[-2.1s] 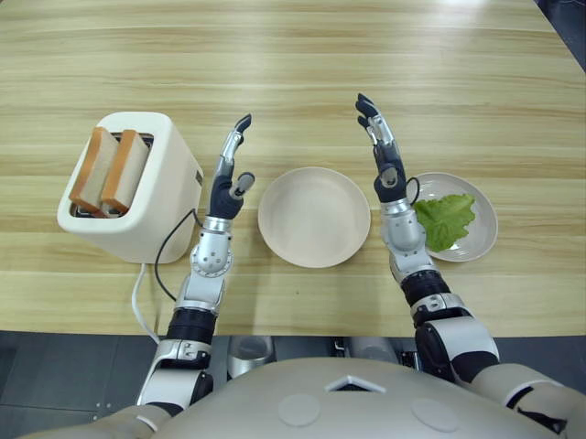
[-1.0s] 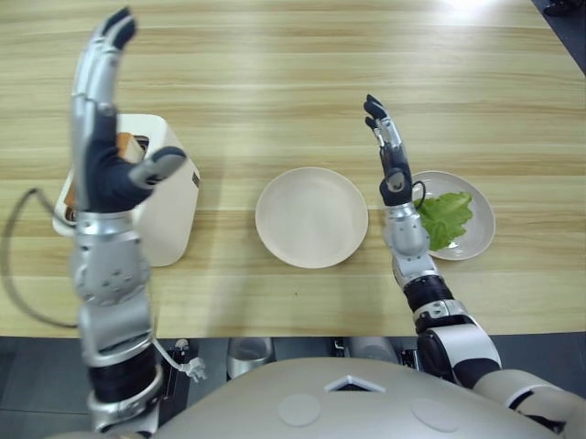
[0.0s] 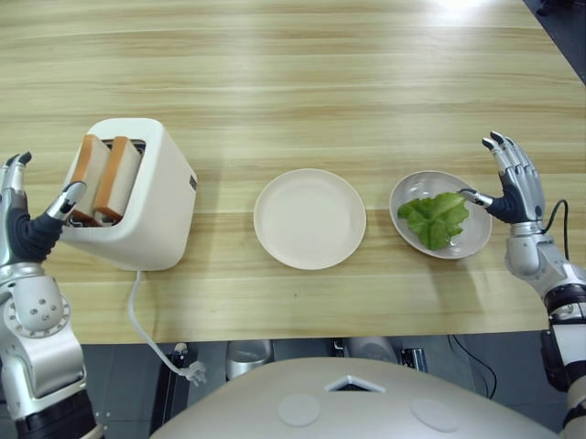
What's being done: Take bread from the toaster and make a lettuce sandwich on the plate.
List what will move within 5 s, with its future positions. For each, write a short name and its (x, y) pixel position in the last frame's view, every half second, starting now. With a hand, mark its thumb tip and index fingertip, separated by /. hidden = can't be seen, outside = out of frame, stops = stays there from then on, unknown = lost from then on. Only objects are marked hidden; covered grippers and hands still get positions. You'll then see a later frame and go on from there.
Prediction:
slice of bread: (89, 181) (91, 182) (101, 177) (100, 151) (118, 123) (290, 155) (304, 191) (319, 209) (320, 214) stops
slice of bread: (118, 181) (119, 182) (130, 182) (137, 178) (134, 177) stops
green lettuce leaf: (434, 219) (436, 219) (437, 220) (437, 223) (438, 219) (445, 209) (443, 187) (416, 157) (366, 162) (336, 182) (325, 198)
glossy grey plate: (441, 215) (443, 216) (444, 216) (446, 218) (448, 215) (457, 204) stops
white toaster: (124, 194) (126, 194) (134, 193) (142, 190) stops
left robot hand: (81, 185)/(27, 155) (88, 193)/(58, 174) (99, 186)/(78, 172) (92, 139)/(71, 122) (108, 100)/(86, 77) (285, 134)/(276, 112) (296, 170)/(286, 156) (310, 178)/(304, 170) (311, 178)/(302, 160) (273, 163)/(248, 126) (215, 138)/(169, 81)
right robot hand: (460, 192)/(492, 133) (458, 190)/(488, 129) (451, 190)/(480, 131) (438, 206)/(465, 152) (430, 232)/(444, 182) (444, 219)/(446, 177) (443, 196)/(447, 168) (418, 171)/(424, 146) (369, 177)/(371, 151) (340, 200)/(335, 169) (329, 220)/(318, 181)

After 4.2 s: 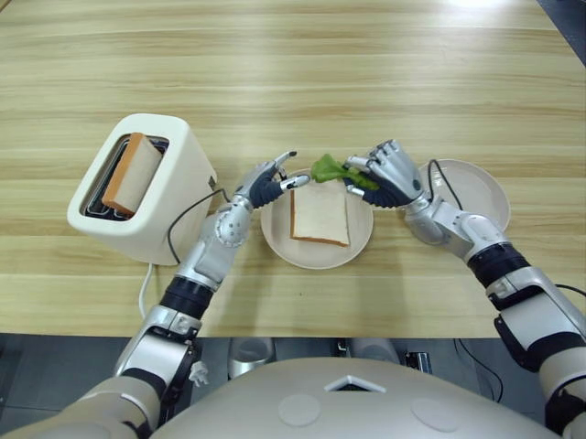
slice of bread: (133, 176) (132, 175) (131, 175) (130, 175) (132, 174) (140, 172) (143, 153) (212, 119) (295, 153) (327, 197) (326, 192)
green lettuce leaf: (342, 173) (331, 189) (320, 205) (309, 217) (298, 213) stops
white toaster: (142, 189) (141, 189) (141, 189) (140, 189) (141, 189) (146, 188) (152, 184) stops
left robot hand: (309, 178)/(296, 153) (250, 153)/(216, 108) (192, 127)/(137, 63) (141, 120)/(66, 41) (153, 185)/(97, 141) (151, 184)/(118, 166) (143, 145)/(121, 128) (208, 101)/(193, 81) (291, 130)/(282, 114) (320, 170)/(318, 161) (322, 166)/(318, 158)
right robot hand: (347, 187)/(346, 161) (336, 208)/(328, 174) (325, 228)/(311, 186) (316, 244)/(296, 196) (319, 233)/(293, 175) (322, 224)/(296, 162) (324, 220)/(302, 159) (345, 199)/(331, 132) (374, 200)/(361, 121) (366, 243)/(338, 171) (351, 267)/(316, 206)

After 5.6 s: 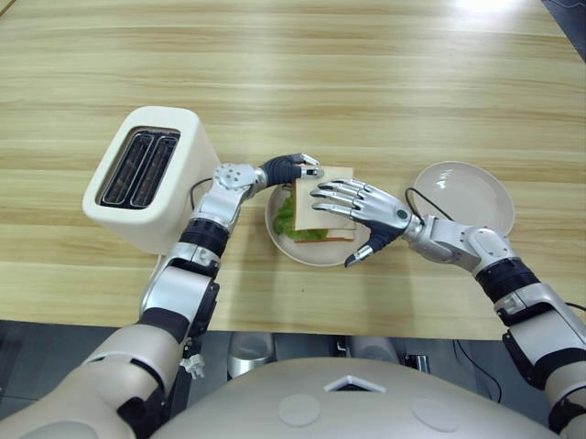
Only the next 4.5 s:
slice of bread: (323, 216) (323, 216) (323, 217) (325, 219) (327, 218) (328, 218) (328, 218) (323, 187) (320, 164) (322, 159)
slice of bread: (324, 198) (314, 204) (315, 206) (315, 208) (318, 203) (319, 202) (319, 204) (317, 173) (314, 149) (317, 142)
green lettuce leaf: (302, 214) (302, 215) (303, 216) (304, 218) (304, 215) (304, 215) (305, 216) (303, 185) (301, 158) (303, 152)
beige plate: (320, 217) (320, 217) (320, 216) (320, 218) (322, 218) (322, 218) (323, 219) (321, 184) (320, 160) (323, 153)
left robot hand: (322, 172)/(319, 165) (314, 179)/(310, 171) (304, 157)/(294, 143) (244, 75)/(216, 37) (209, 110)/(204, 95) (257, 249)/(264, 236) (290, 293)/(300, 280) (296, 247)/(303, 234) (294, 215)/(297, 202) (295, 183)/(283, 147)
right robot hand: (346, 264)/(311, 207) (342, 264)/(310, 217) (339, 258)/(309, 217) (344, 249)/(319, 212) (376, 194)/(365, 176) (380, 260)/(369, 248) (372, 284)/(359, 272) (352, 250)/(341, 240) (338, 214)/(330, 202) (323, 170)/(329, 139)

